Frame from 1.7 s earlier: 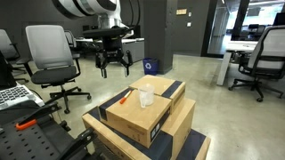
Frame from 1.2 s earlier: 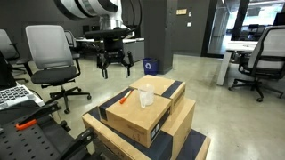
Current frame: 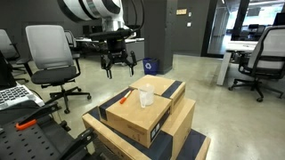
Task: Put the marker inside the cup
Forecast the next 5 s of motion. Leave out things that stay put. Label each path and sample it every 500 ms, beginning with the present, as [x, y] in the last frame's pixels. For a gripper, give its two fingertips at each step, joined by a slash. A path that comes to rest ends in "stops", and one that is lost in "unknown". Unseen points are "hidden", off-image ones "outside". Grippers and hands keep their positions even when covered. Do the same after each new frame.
gripper: [131, 77]/[112, 79] [136, 77]/[117, 80] [135, 78]/[117, 81] [135, 79]/[118, 82] [135, 79]/[119, 83] [135, 80]/[119, 83] [137, 79]/[121, 83] [140, 79]/[125, 83] [141, 79]/[125, 84] [141, 80]/[125, 84] [138, 80]/[122, 83]

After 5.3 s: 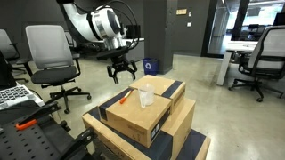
gripper: [134, 80]/[119, 84] [132, 81]/[116, 84] [130, 82]/[115, 85] [130, 82]/[115, 85] [130, 82]/[115, 86] [129, 84]/[114, 88] [130, 87]/[116, 90] [130, 90]/[116, 93] [131, 92]/[116, 94] stops

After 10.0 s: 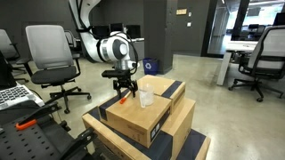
gripper: [133, 98]/[120, 96] [133, 98]/[120, 96] [133, 98]/[120, 96] [133, 98]/[120, 96] [133, 98]/[120, 96] [133, 98]/[120, 96] [133, 98]/[120, 96] [133, 98]/[120, 96] [133, 98]/[120, 96] [131, 98]/[122, 97] [129, 98]/[127, 98]

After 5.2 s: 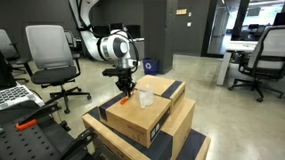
orange-capped marker: [126, 98] [126, 98] [126, 97] [124, 98] [126, 94] [128, 91] [130, 87] [131, 84] [132, 82] [132, 81] [134, 80]
gripper: [129, 98]/[127, 97] [129, 97]/[126, 97] [128, 97]/[126, 97] [126, 97]/[124, 97] [128, 94]/[125, 94] [130, 90]/[127, 90] [132, 87]/[130, 87] [134, 83]/[132, 83] [134, 81]/[132, 82] [134, 80]/[132, 81] [138, 78]/[136, 78]

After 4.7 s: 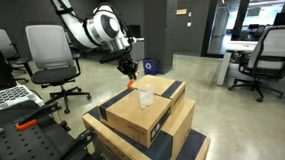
orange-capped marker: [133, 80] [136, 79] [139, 78] [144, 77] [145, 75] [146, 76] [148, 78] [150, 77] stops
gripper: [135, 80]/[133, 80] [140, 78]/[138, 78] [141, 78]/[139, 78] [146, 77]/[144, 78] [149, 74]/[146, 75] [147, 76]/[145, 76] [150, 77]/[148, 77] stops

